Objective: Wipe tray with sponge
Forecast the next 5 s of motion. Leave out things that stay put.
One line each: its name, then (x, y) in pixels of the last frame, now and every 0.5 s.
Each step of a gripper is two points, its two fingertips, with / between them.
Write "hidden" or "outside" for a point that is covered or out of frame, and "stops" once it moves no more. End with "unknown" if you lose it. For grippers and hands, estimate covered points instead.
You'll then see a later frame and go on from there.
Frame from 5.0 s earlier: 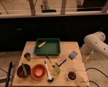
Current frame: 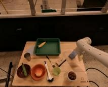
robot's right gripper: (80, 61)/(74, 52) (80, 61)/(74, 52) (80, 61)/(74, 52) (80, 61)/(74, 52) (80, 62)/(74, 53) (80, 62)/(75, 53) (79, 62)/(74, 53) (79, 62)/(73, 53) (78, 62)/(72, 53) (76, 61)/(71, 54) (75, 58)/(73, 57)

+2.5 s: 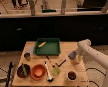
blue sponge: (73, 55) (73, 56) (73, 56) (73, 56) (73, 57) (73, 57) (72, 55) (72, 54) (72, 52) (71, 50) (69, 49)
robot's right gripper: (80, 62)/(75, 53) (79, 62)/(74, 53) (79, 62)/(73, 53) (78, 62)/(72, 53) (76, 61)/(71, 54) (75, 58)/(73, 57) (75, 57)/(74, 56) (75, 55)/(74, 54) (75, 52)/(75, 52) (72, 50)/(72, 50) (69, 48)/(69, 48)

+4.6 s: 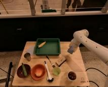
blue sponge: (71, 50) (69, 49) (66, 49) (63, 49) (61, 48) (58, 48) (56, 48) (55, 48) (55, 49) stops
robot's right gripper: (72, 50)/(71, 49) (68, 48)/(68, 48) (67, 47)/(66, 46) (63, 45)/(63, 45) (60, 45)/(60, 44) (58, 45)/(58, 45) (56, 46)/(56, 46) (55, 47)/(55, 47) (55, 48)/(55, 47) (55, 48)/(55, 48) (55, 49)/(55, 48)

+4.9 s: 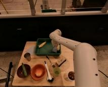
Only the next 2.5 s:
blue sponge: (55, 49) (54, 50) (53, 50) (52, 50) (52, 49) (51, 48)
robot's right gripper: (55, 49)/(55, 48) (54, 49)/(54, 49) (53, 49)/(52, 49) (52, 49)/(52, 49) (52, 49)/(52, 48) (50, 48)/(50, 47)

